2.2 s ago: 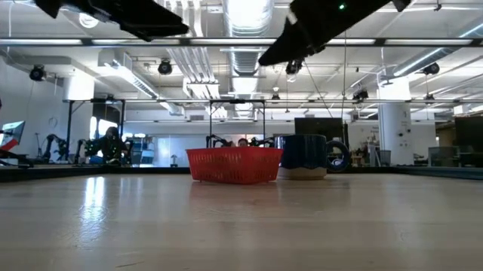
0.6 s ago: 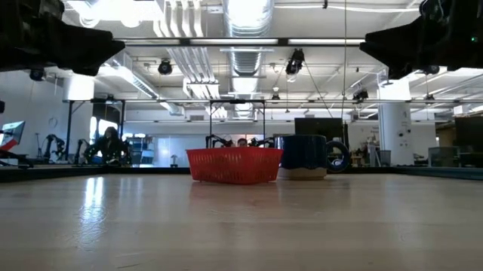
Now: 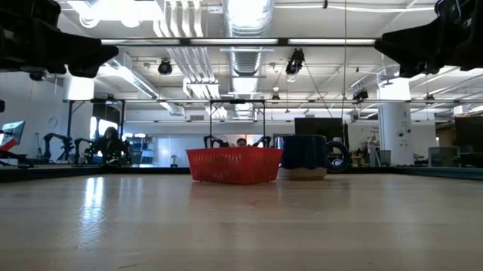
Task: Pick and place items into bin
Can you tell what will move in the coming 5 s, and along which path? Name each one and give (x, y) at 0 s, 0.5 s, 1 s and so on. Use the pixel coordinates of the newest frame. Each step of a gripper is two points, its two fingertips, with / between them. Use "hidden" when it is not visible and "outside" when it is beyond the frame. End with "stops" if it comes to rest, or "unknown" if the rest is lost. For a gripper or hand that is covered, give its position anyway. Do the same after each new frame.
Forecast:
robot's left gripper: (117, 58)/(103, 54) (116, 65)/(101, 62) (115, 75)/(100, 74) (115, 81)/(100, 80) (118, 81)/(103, 80) (117, 73)/(102, 70) (119, 63)/(105, 59) (110, 62)/(91, 60) (116, 72)/(99, 71) stops
robot's right gripper: (380, 40)/(373, 46) (387, 48)/(380, 53) (395, 51)/(385, 57) (391, 62)/(382, 68) (390, 70)/(381, 75) stops

